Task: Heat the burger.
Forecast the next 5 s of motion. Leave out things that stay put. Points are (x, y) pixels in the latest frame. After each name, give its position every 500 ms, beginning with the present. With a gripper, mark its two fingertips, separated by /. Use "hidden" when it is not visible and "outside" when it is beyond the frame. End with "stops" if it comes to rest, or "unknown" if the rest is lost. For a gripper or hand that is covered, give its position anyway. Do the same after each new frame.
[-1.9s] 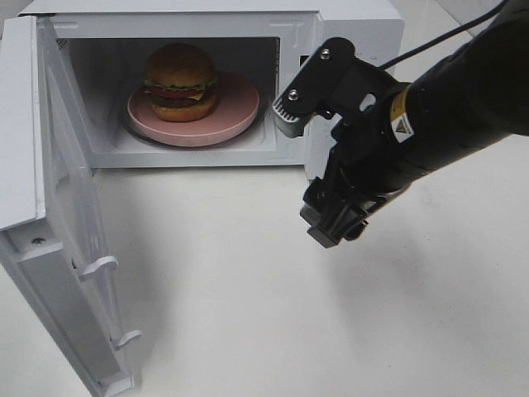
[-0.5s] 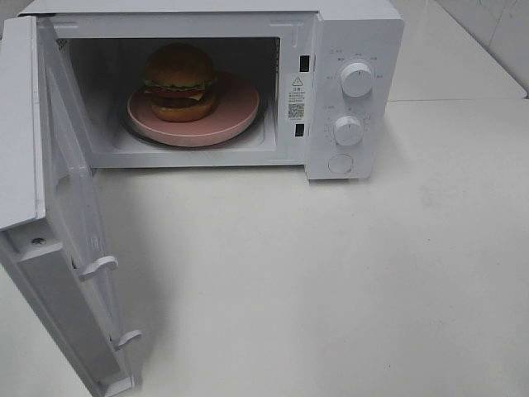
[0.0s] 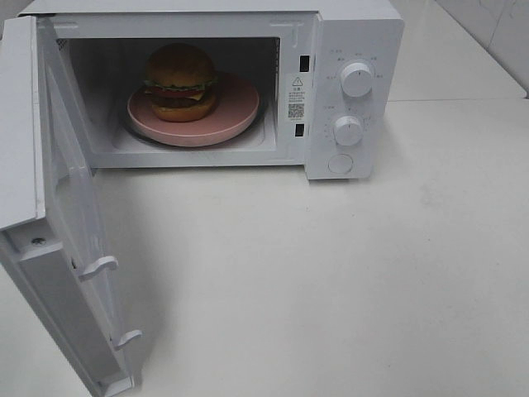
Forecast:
white microwave door: (60, 203) (60, 203) (60, 203) (60, 203) (60, 203) (60, 203) (60, 203) (60, 203) (60, 203) (67, 200) (102, 188)

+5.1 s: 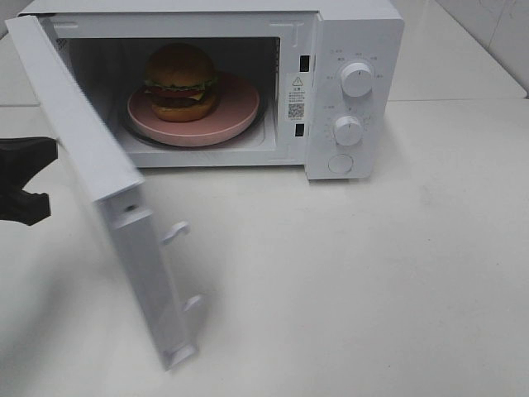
white microwave door: (109, 185) (167, 127) (173, 107) (173, 107) (172, 102) stops
left gripper: (55, 142)/(56, 156) (125, 121)/(128, 134) (178, 95)/(181, 107) (216, 75)/(220, 85) (253, 68)/(257, 78) (258, 85)/(263, 93) (243, 119)/(251, 122) (188, 138)/(196, 138) (105, 146)/(113, 145) (23, 155)/(30, 152) outside

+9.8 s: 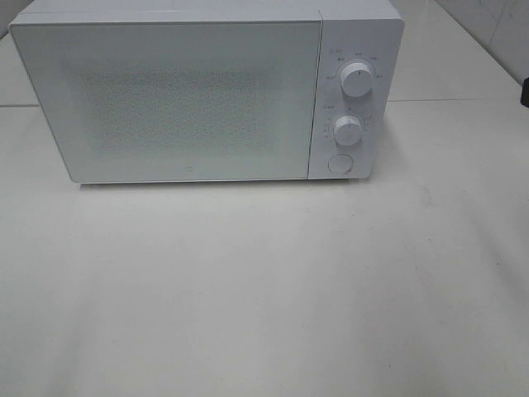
right gripper: outside (482, 87)/(526, 89) (485, 101)/(527, 111) (412, 131)/(461, 137) (351, 153)/(406, 155) (340, 143)/(394, 147) (335, 133)/(386, 136) (330, 122)/(378, 125) (326, 121)/(374, 123) (322, 122)/(371, 124) (325, 125)/(366, 126)

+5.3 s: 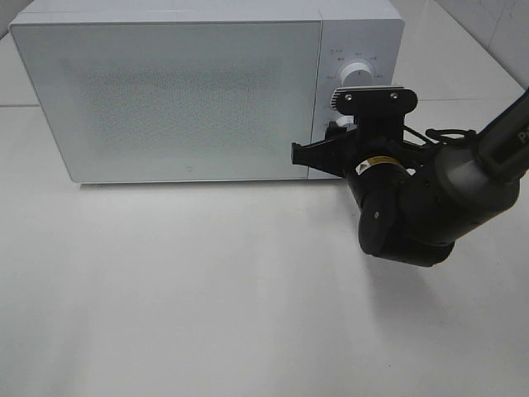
right gripper: (333, 127)/(362, 127) (333, 126)/(362, 128) (335, 122)/(360, 134) (343, 116)/(352, 142) (350, 115)/(344, 144) (349, 115)/(344, 144) (347, 113)/(342, 148) (338, 105)/(335, 164) (327, 106)/(327, 171) (312, 144)/(301, 182) (315, 149)/(331, 199)

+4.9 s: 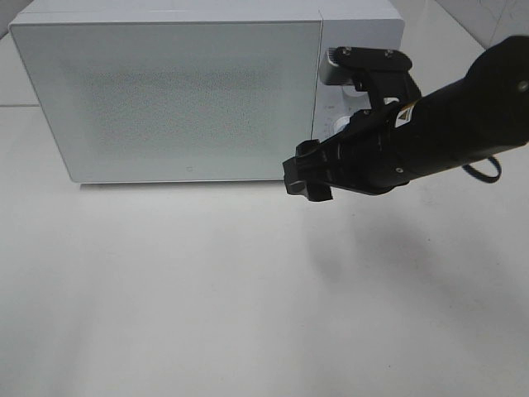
right gripper: (304, 149)/(317, 196) (382, 163)/(415, 227) (450, 184)/(500, 261) outside outside outside outside outside outside outside (494, 40)/(504, 33)

